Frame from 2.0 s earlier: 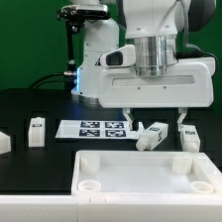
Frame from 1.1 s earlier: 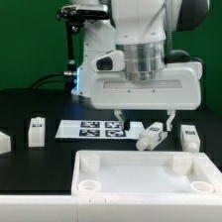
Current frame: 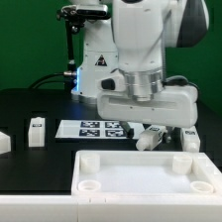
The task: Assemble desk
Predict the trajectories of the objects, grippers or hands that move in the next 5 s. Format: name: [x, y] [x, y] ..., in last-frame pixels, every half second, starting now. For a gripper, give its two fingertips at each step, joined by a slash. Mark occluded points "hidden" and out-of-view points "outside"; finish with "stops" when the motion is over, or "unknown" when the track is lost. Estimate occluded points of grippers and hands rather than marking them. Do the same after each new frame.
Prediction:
white table leg: [153, 136] [153, 136] [159, 125] [157, 126] [153, 130] [148, 133] [147, 133] [150, 133] [141, 133] [133, 134] [132, 138]
gripper: [135, 138]/[164, 141] [143, 139]/[162, 141] [147, 131]/[161, 130] [153, 128]/[165, 126] [156, 133]/[162, 128] [157, 133]/[154, 129] [156, 132]/[149, 129] [161, 128]/[149, 128] [157, 127]/[144, 128] [143, 130]/[131, 131] [153, 124]/[125, 127]

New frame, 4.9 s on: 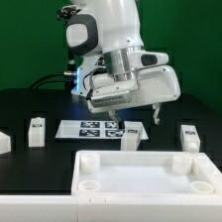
gripper: [151, 127]/[125, 131] [158, 112]/[134, 114] [149, 109]/[137, 111] [139, 110]/[143, 110] [139, 134]/[162, 130] [127, 134]/[159, 130] [123, 133]/[159, 131] [119, 134]/[152, 133] [124, 133]/[156, 132] [124, 129]/[155, 128] [115, 120]/[145, 122]

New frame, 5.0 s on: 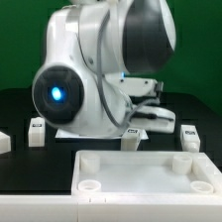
white table leg: [132, 138] [132, 138] hidden hidden [139, 116] [152, 102] [164, 93] [171, 101] [185, 106] [193, 120] [199, 132]
gripper: [115, 120]/[145, 122] [116, 128]/[147, 131] [119, 134]/[149, 137] [127, 135]/[140, 136] [133, 111]/[147, 111] [142, 101]/[157, 101] [156, 90]/[173, 88] [169, 94]/[187, 93] [181, 91]/[200, 89] [176, 107]/[195, 106] [183, 119]/[201, 118]

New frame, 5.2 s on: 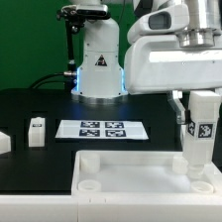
white table leg: [202, 134] [207, 142] [208, 143] [205, 151] [205, 151] [205, 152] [205, 153] [205, 153] [205, 154] [205, 155] [207, 155]
gripper: [189, 122]/[207, 120] [194, 130]/[213, 128] [197, 131]/[216, 129] [192, 140]/[210, 138] [191, 142]/[212, 140] [181, 129]/outside [187, 129]/outside [198, 128]/outside [198, 125]/[220, 128] [195, 126]/[210, 130] [202, 126]/[208, 131]

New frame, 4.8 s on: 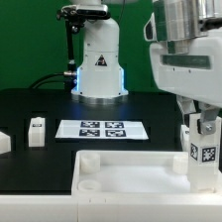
white table leg: [205, 155] [207, 155] [207, 155] [210, 155] [209, 156] [209, 156] [208, 156] [207, 156] stops
gripper: [196, 126]/[205, 131] [198, 123]/[220, 131] [190, 128]/outside [192, 130]/outside [202, 130]/outside [209, 127]/[220, 131] [196, 126]/outside [190, 128]/outside [189, 131]/outside [202, 129]/outside [199, 128]/[216, 132]

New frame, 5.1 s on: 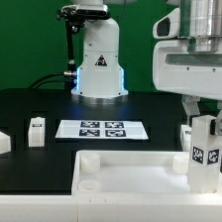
gripper: [200, 128]/[215, 132] [208, 127]/[214, 132] [197, 127]/outside [191, 127]/outside [198, 129]/outside [199, 129]/[220, 132] [198, 127]/[212, 132] [207, 126]/[209, 130] [205, 126]/[206, 131] [220, 95]/outside [220, 96]/outside

